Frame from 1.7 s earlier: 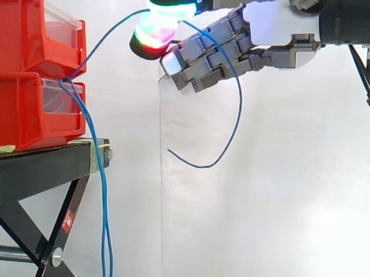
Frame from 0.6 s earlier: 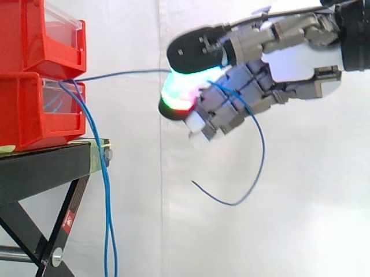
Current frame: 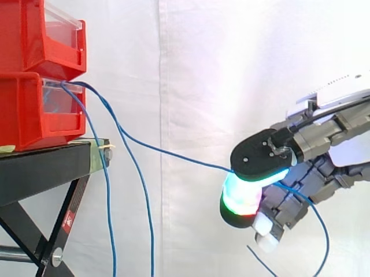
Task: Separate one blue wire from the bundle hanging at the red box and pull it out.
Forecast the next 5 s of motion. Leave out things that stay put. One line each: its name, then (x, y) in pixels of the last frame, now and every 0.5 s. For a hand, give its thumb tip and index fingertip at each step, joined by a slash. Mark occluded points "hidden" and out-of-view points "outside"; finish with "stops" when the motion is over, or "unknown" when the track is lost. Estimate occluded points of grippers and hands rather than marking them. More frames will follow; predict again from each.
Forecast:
blue wire: (260, 179) (252, 164) (246, 152) stops
robot hand with glowing fingertips: (245, 179)/(242, 195) (232, 159)/(228, 176) (222, 142)/(216, 160) stops

